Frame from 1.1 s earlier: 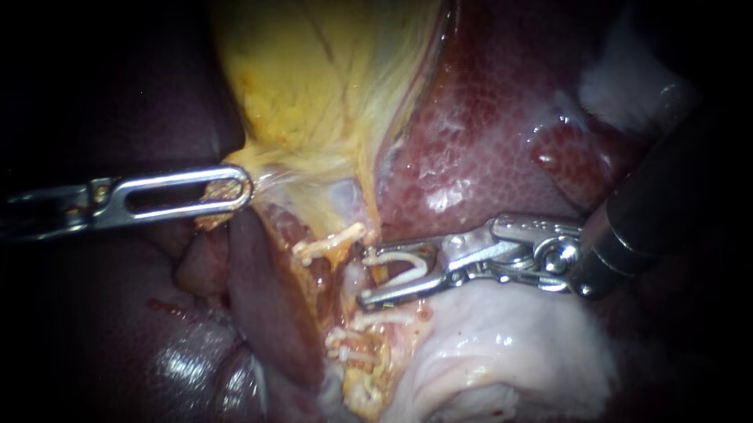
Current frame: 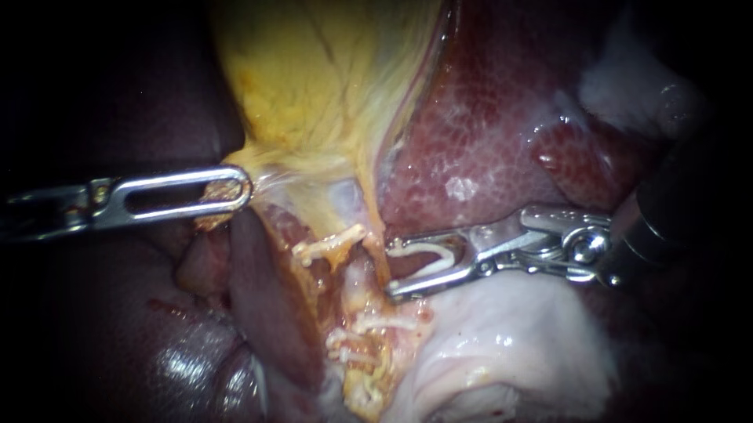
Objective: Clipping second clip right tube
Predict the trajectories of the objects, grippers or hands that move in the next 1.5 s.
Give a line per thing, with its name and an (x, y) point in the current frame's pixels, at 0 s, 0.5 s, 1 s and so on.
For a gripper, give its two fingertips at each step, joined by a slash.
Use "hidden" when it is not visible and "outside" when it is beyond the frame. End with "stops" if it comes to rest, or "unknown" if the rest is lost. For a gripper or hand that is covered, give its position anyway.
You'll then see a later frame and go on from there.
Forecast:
white surgical clip: (421, 264) (418, 262) (393, 292) (380, 309)
right gripper: (388, 243)/(388, 293) (386, 241)/(384, 289) (364, 270)/(360, 321) (352, 286)/(349, 337)

